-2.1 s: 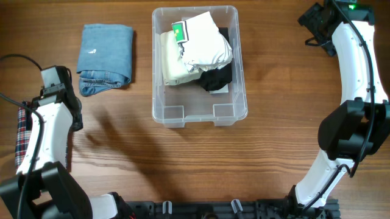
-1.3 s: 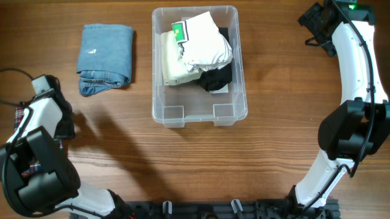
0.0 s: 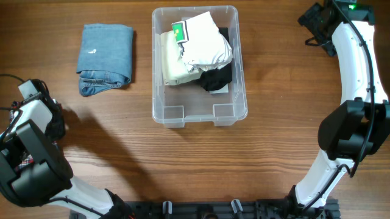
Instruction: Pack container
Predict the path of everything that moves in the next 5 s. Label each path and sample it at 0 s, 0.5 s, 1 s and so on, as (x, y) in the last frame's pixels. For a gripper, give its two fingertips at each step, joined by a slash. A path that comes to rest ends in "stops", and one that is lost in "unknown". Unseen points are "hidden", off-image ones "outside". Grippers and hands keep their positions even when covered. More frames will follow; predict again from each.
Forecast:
folded plaid cloth: (35, 134) (37, 109) (141, 39) (192, 43) (201, 80) (204, 94) (202, 99) (200, 100) stops
robot's left gripper: (39, 138)/(53, 138) (40, 108)/(42, 108) (120, 17)/(123, 18) (192, 65)/(194, 67) (193, 91)/(194, 93) (190, 78)/(204, 105) (197, 63)/(214, 91) (203, 95)/(204, 97) (207, 114)/(208, 115) (217, 99)/(221, 104) (218, 93)/(223, 97)

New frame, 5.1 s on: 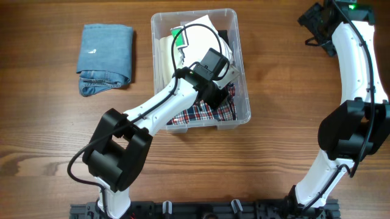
folded blue jeans: (105, 58) (105, 58) (105, 58) (105, 58) (102, 58) (94, 58) (91, 57) (89, 55) (131, 21) (194, 43) (218, 76)
robot's left gripper: (218, 93)/(223, 98) (189, 49)/(213, 64) (101, 39)/(131, 41) (110, 53)/(134, 56) (109, 57)/(132, 62) (92, 63)/(117, 69) (94, 65)/(112, 71) (101, 67)/(103, 67) (100, 25)/(102, 25) (200, 72)/(201, 74) (197, 82)/(198, 85)

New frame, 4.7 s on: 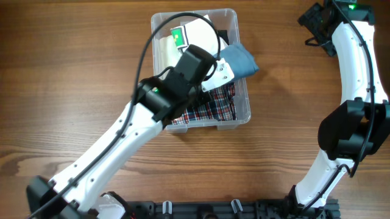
folded blue jeans: (222, 69) (216, 81) (211, 94) (208, 96) (207, 95) stops
robot's left gripper: (200, 78)/(202, 80) (188, 90)/(192, 104) (193, 71)/(204, 103) (197, 88)/(200, 93) (193, 119)/(193, 119) (197, 119)/(198, 120) (193, 115)/(193, 115) (189, 110)/(189, 110) (214, 98)/(214, 98) (215, 105)/(216, 105) (180, 116)/(183, 117)

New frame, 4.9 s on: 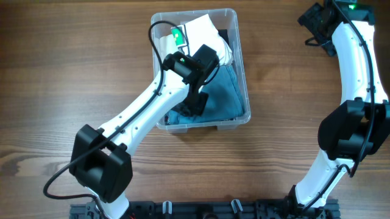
robot's left gripper: (188, 111)/(190, 112) (182, 116)/(183, 117) (188, 96)/(190, 96) (181, 89)/(184, 90) (172, 75)/(197, 80) (146, 72)/(184, 79) (142, 85)/(179, 93) (129, 95)/(163, 103) (120, 109)/(152, 120) (109, 110)/(143, 119) (107, 108)/(142, 117)

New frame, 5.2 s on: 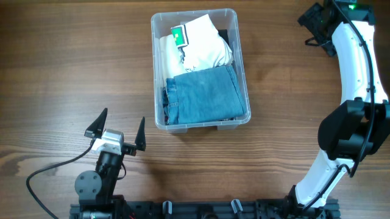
robot's right gripper: (308, 23)/(329, 45) (308, 23)/(329, 45) (308, 23)/(329, 45) (308, 23)/(329, 45) outside/(300, 20) (284, 55)/(316, 68) (279, 103)/(312, 102) (279, 110)/(312, 107) (275, 111)/(308, 106) (279, 112)/(310, 110) (279, 112)/(310, 110)

